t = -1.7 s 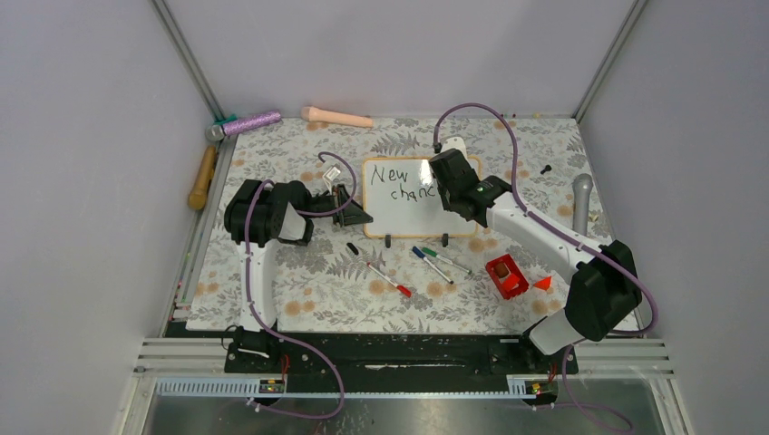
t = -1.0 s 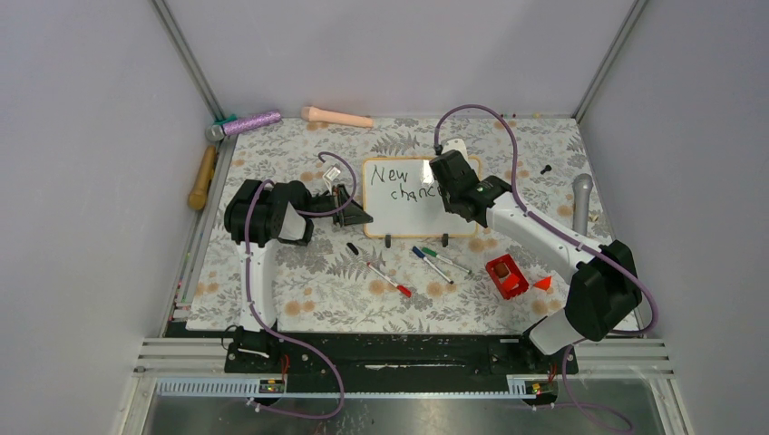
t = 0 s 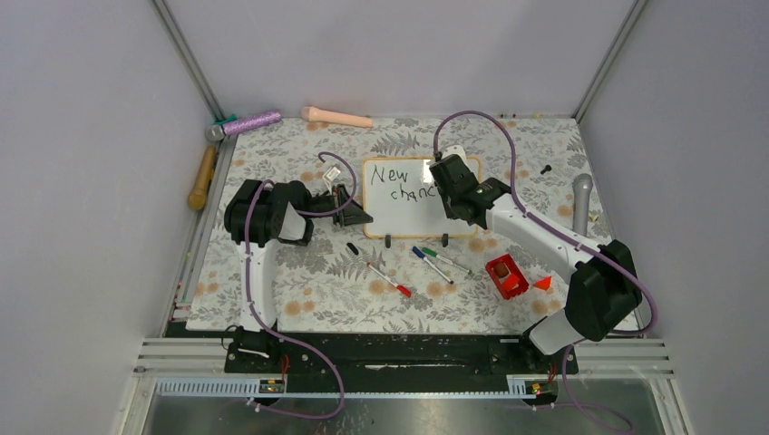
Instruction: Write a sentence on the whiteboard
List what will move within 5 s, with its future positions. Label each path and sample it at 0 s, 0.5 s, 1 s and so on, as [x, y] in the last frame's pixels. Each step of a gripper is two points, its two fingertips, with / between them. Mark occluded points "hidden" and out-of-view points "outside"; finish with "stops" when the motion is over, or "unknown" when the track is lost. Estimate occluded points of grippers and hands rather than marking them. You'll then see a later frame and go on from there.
robot's right gripper: [457, 206]/[460, 205] [452, 206]/[456, 205] [442, 208]/[445, 207] [434, 215]/[437, 214] stops

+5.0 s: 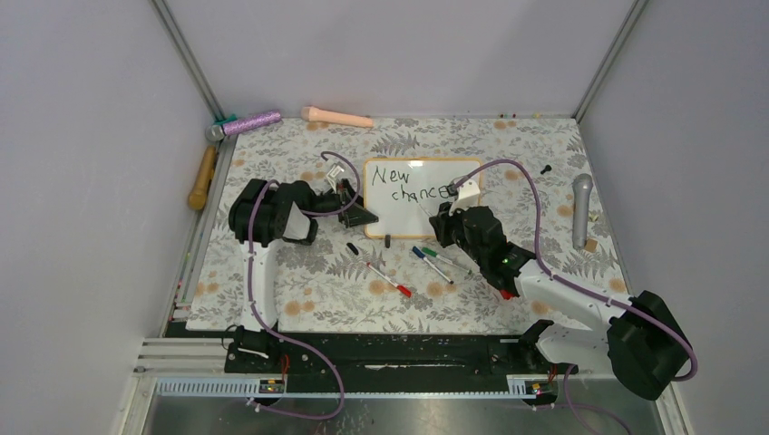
robot's right gripper: [431, 218]/[434, 217] [423, 216]/[426, 215] [405, 216]/[409, 214] [409, 220]/[412, 219] [404, 219]/[408, 217] [413, 214]/[417, 214] [406, 214]/[410, 213] [415, 217]/[418, 217] stops

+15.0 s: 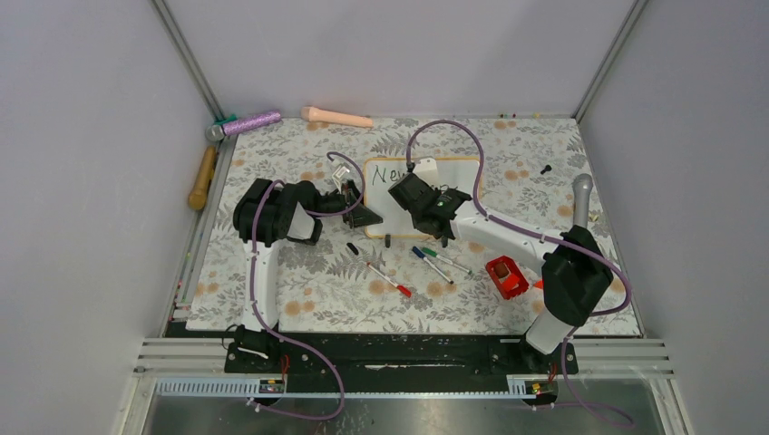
robot's right gripper: [428, 215]/[431, 215] [429, 214]/[432, 214] [431, 211]/[434, 210] [431, 210]/[434, 209] [438, 204]/[442, 204] [440, 227]/[443, 226] [437, 215]/[440, 214] stops

